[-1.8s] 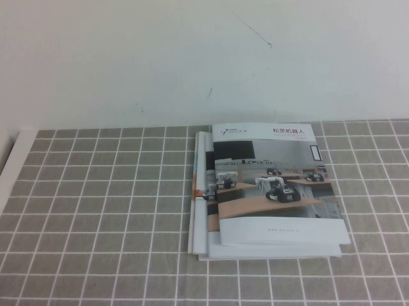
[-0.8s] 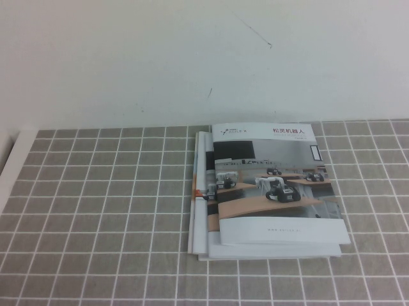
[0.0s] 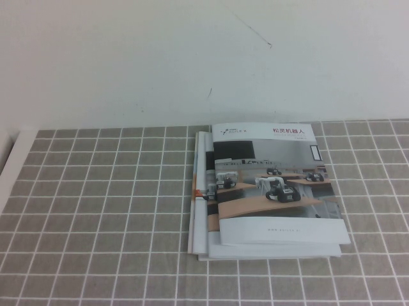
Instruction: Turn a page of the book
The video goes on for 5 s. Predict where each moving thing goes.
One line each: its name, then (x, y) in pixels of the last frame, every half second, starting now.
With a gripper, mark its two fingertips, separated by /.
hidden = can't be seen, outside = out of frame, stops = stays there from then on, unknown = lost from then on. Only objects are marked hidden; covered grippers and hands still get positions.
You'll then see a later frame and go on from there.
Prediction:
robot's left gripper: outside outside (12, 199)/(12, 199) (85, 187)/(85, 187) (138, 181)/(138, 181) (167, 165)/(167, 165) (203, 185)/(203, 185) (206, 187)/(206, 187) (214, 189)/(214, 189) (214, 194)/(214, 194) (215, 200)/(215, 200)
robot's right gripper: outside outside outside outside outside outside (350, 200)/(364, 200) (339, 206)/(352, 206) (334, 202)/(349, 202) (335, 200)/(350, 201) (331, 206)/(346, 207)

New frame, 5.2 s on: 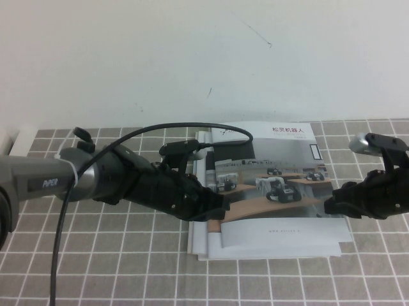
white robot brochure: (274, 182) (274, 182) (274, 182) (274, 182) (274, 182) (274, 182) (274, 181) (272, 179) (270, 173) (268, 168) (266, 167)
robot's right gripper: (326, 208)/(340, 209) (326, 205)/(341, 206) (325, 209)/(339, 209) (325, 186)/(339, 186) (328, 196)/(343, 196) (328, 201)/(343, 200) (326, 205)/(340, 205) (323, 202)/(337, 202) (319, 180)/(333, 180) (305, 165)/(316, 165) (289, 164)/(299, 164)

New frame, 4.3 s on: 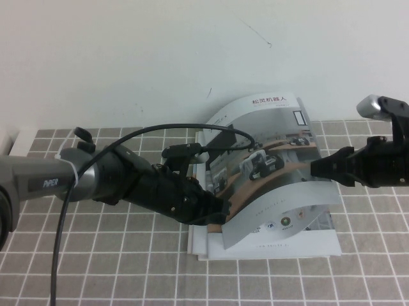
white robot brochure: (269, 169) (267, 167) (265, 166) (265, 166) (265, 167) (266, 167) (264, 168) (270, 179) stops
robot's right gripper: (310, 171)/(322, 172) (296, 163)/(306, 163) (292, 163)/(303, 163) (284, 132)/(294, 132) (281, 141)/(291, 140) (271, 151)/(280, 150) (261, 140)/(268, 140) (270, 143)/(280, 142) (311, 172)/(329, 167) (312, 185)/(332, 180) (315, 177)/(335, 173)

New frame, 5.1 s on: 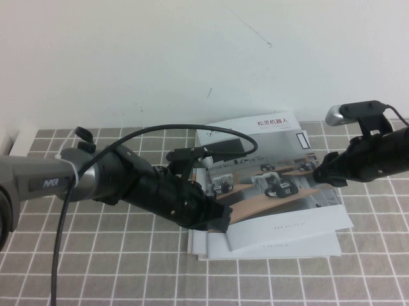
white robot brochure: (270, 179) (270, 179) (270, 179) (268, 174) (266, 169) (264, 166) (263, 170) (262, 172) (259, 172) (257, 172) (250, 171)
robot's left gripper: (219, 211)/(219, 211) (219, 212)/(219, 212) (219, 212)/(219, 212) (219, 212)/(219, 212) (219, 212)/(219, 212) (219, 213)/(219, 213) (219, 214)/(219, 214) (223, 226)/(223, 226) (181, 131)/(181, 131) (177, 60)/(177, 60) (189, 94)/(189, 94)
robot's right gripper: (314, 175)/(335, 171) (306, 173)/(325, 169) (305, 180)/(324, 177) (305, 180)/(324, 177) (286, 151)/(303, 148) (254, 130)/(264, 130) (229, 146)/(239, 141) (229, 152)/(239, 148) (229, 156)/(238, 151) (206, 174)/(215, 167) (181, 193)/(191, 183)

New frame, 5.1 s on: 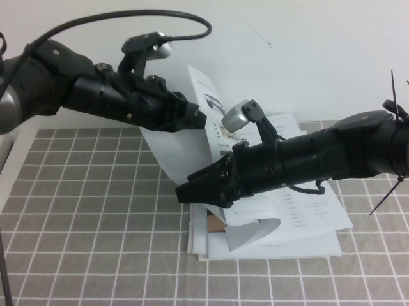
white robot brochure: (249, 170) (253, 172) (241, 179) (229, 186) (217, 193) (215, 184) (213, 176) (209, 170) stops
robot's left gripper: (192, 107)/(192, 107) (178, 135)/(178, 135) (171, 139)/(171, 139) (163, 146)/(163, 146) (143, 182)/(143, 182) (135, 188)/(135, 188) (119, 154)/(119, 154) (112, 82)/(112, 82) (73, 52)/(73, 52) (34, 152)/(34, 152) outside
robot's right gripper: (181, 192)/(191, 183) (179, 191)/(188, 182) (175, 161)/(178, 155) (247, 154)/(250, 152) (307, 167)/(307, 167) (340, 161)/(340, 160) (335, 159)/(335, 159) (366, 77)/(366, 77) outside outside outside

